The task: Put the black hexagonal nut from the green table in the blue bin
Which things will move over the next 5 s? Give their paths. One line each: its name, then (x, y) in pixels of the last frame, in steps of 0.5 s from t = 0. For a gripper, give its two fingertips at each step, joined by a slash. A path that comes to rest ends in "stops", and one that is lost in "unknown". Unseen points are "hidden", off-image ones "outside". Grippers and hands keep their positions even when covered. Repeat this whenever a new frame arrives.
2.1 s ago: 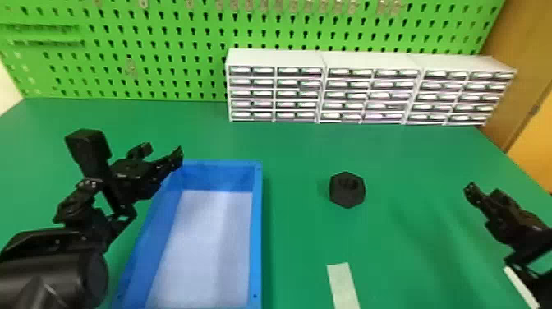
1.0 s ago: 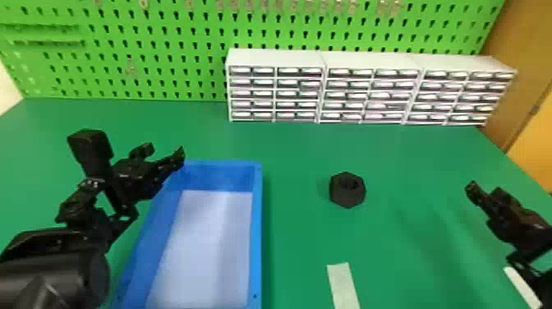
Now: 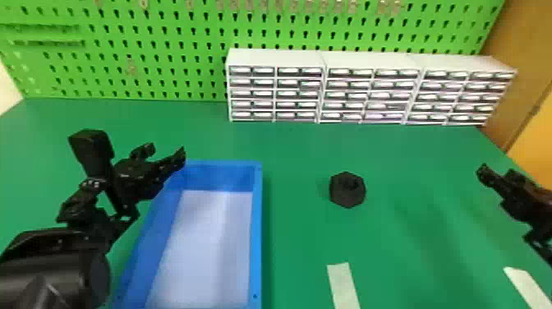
robot's right gripper: (481, 166)/(505, 170) (475, 139)/(500, 142) (443, 139)/(468, 139) (428, 147)/(453, 145) (406, 150)/(430, 147) (384, 153)/(406, 149) (371, 157)/(392, 153) (359, 163)/(380, 158) (352, 168)/(372, 163) (350, 176)/(370, 171) (350, 180)/(370, 175)

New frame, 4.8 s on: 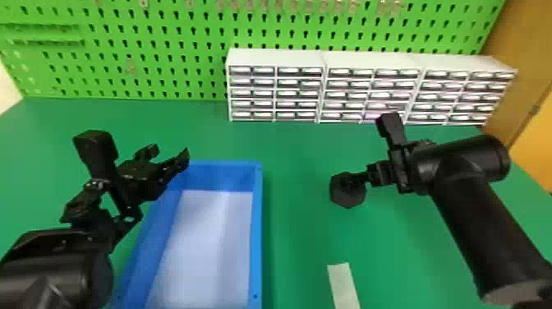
black hexagonal nut: (348, 190) (348, 190) (348, 190) (349, 193) (350, 196) (350, 197) (350, 196) (350, 196) (352, 193) (359, 182) (373, 146)
robot's right gripper: (350, 179)/(370, 174) (351, 181)/(370, 176) (352, 184)/(371, 179) (351, 188)/(371, 183) (351, 191)/(371, 186) (351, 191)/(370, 186) (355, 190)/(363, 188) (355, 190)/(362, 187) (356, 186)/(363, 183) (363, 175)/(370, 173) (378, 138)/(387, 135)

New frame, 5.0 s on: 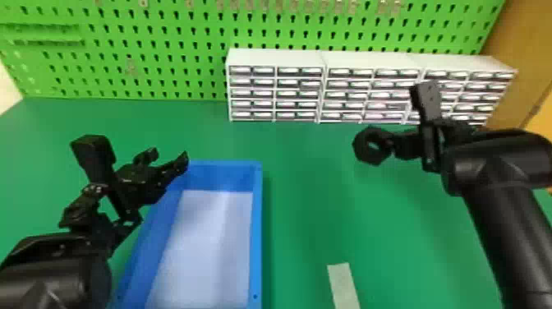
black hexagonal nut: (373, 146) (363, 96) (317, 87) (271, 96) (236, 142) (213, 173) (207, 178) (203, 195) (190, 216) stops
robot's right gripper: (378, 138)/(387, 135) (370, 86)/(380, 84) (327, 61)/(336, 59) (276, 85)/(285, 81) (242, 131)/(250, 127) (216, 165)/(225, 159) (213, 165)/(222, 159) (210, 171)/(232, 156) (212, 170)/(235, 154) (236, 162)/(259, 150) (317, 136)/(341, 132)

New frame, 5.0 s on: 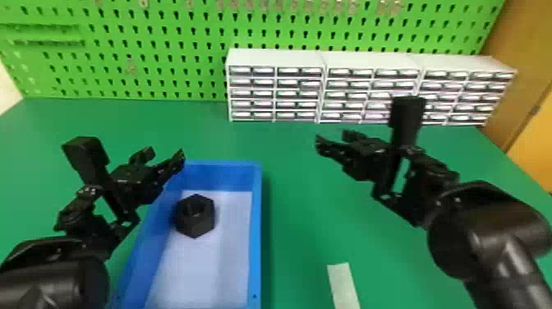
robot's left gripper: (156, 149)/(183, 151) (151, 148)/(178, 149) (141, 146)/(169, 146) (129, 144)/(158, 144) (122, 145)/(152, 144) (130, 140)/(159, 140) (136, 138)/(165, 138) (136, 135)/(165, 135) (131, 137)/(160, 137) stops
robot's right gripper: (317, 136)/(341, 132) (388, 139)/(414, 140) (430, 146)/(459, 150) (457, 154)/(486, 157) (466, 166)/(492, 170) (455, 167)/(481, 171) (455, 162)/(481, 165) (454, 163)/(480, 166) (450, 164)/(475, 167) stops

